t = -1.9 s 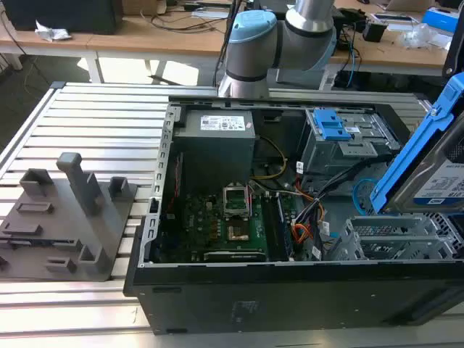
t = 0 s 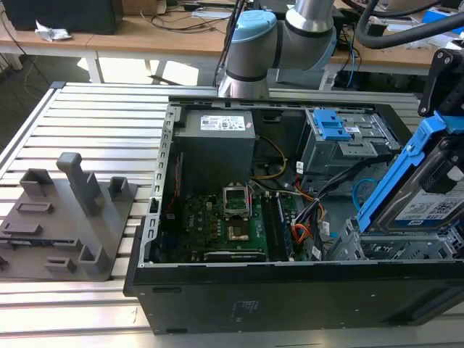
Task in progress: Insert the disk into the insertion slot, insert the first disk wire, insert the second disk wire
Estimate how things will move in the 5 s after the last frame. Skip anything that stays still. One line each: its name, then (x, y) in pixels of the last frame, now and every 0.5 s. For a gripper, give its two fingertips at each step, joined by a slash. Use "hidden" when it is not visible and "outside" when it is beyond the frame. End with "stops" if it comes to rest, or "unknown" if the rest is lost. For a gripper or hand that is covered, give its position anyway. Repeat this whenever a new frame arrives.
hard disk in blue caddy: (436, 179) (436, 181) (435, 183) (432, 187) (429, 190) (428, 190) (426, 192) (423, 195) (420, 199) (417, 202) (416, 203)
gripper: (417, 165)/(431, 185) (417, 168)/(430, 187) (415, 168)/(428, 187) (412, 173)/(424, 191) (409, 175)/(421, 194) (406, 177)/(418, 196) (403, 179)/(414, 197) (403, 179)/(414, 197) (399, 184)/(410, 202) (398, 186)/(408, 204) (397, 187)/(407, 205)

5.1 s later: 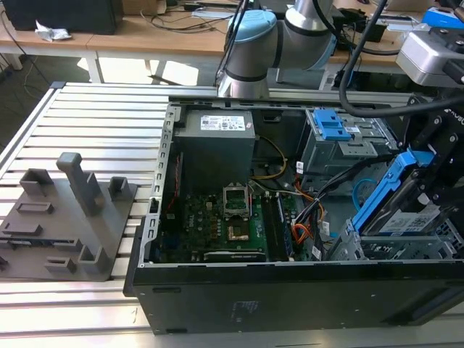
hard disk in blue caddy: (415, 204) (414, 206) (413, 207) (400, 221) (390, 231) (386, 236) (382, 241) (379, 246) stops
gripper: (397, 188)/(407, 205) (395, 190)/(405, 208) (395, 190)/(404, 208) (395, 190)/(404, 208) (393, 188)/(406, 210) (393, 188)/(406, 210) (398, 197)/(400, 202) (399, 199)/(399, 199) (399, 199)/(399, 199) (398, 201)/(398, 201) (395, 204)/(396, 204)

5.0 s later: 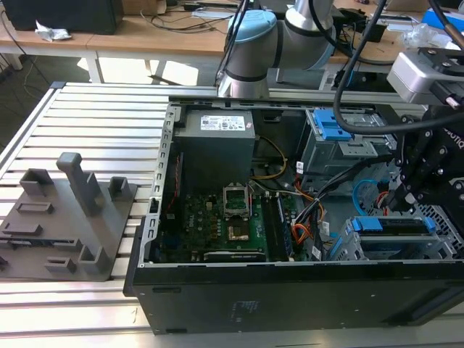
gripper: (395, 204)/(396, 204) (393, 207)/(393, 207) (391, 209)/(391, 210) (394, 210)/(394, 211) (400, 211)/(400, 211) (406, 211)/(406, 212) (406, 211)/(406, 212) (406, 211)/(406, 212) (406, 211)/(407, 212) (403, 205)/(410, 219) (398, 188)/(405, 200)

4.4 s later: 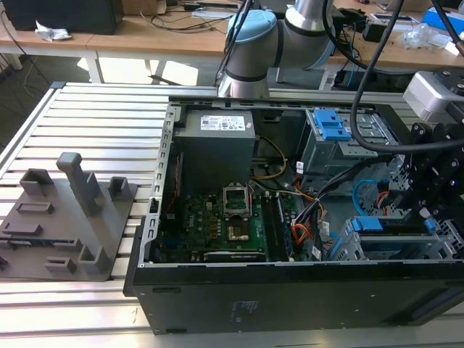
gripper: (404, 207)/(409, 216) (403, 195)/(410, 208) (394, 182)/(401, 194) (397, 185)/(403, 197) (395, 189)/(401, 201) (395, 190)/(401, 201) (397, 193)/(399, 198) (402, 202)/(404, 207) (405, 209)/(407, 214) stops

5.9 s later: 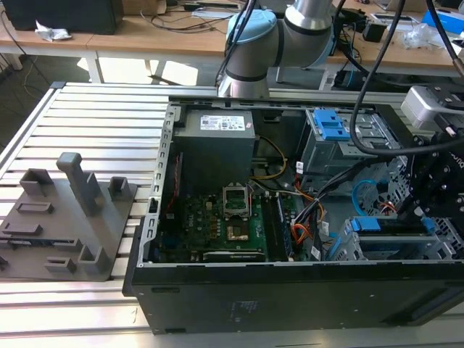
gripper: (403, 213)/(406, 217) (403, 212)/(405, 217) (404, 213)/(407, 218) (404, 214)/(406, 218) (404, 213)/(406, 219) (410, 204)/(414, 213) (420, 199)/(420, 200) (423, 195)/(423, 196) stops

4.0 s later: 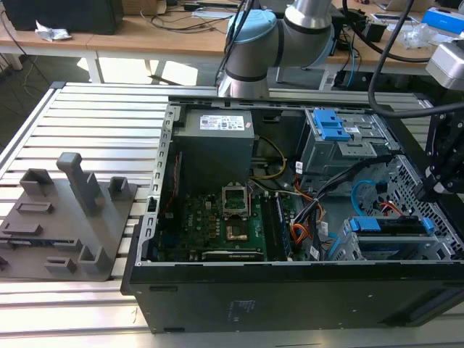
gripper: (423, 195)/(423, 195) (423, 195)/(424, 195) (423, 195)/(424, 195) (407, 195)/(407, 195) (393, 189)/(393, 190) (388, 185)/(388, 185) (387, 183)/(389, 188) (386, 182)/(391, 190) (386, 182)/(392, 190) (384, 181)/(389, 189) (379, 176)/(385, 184)

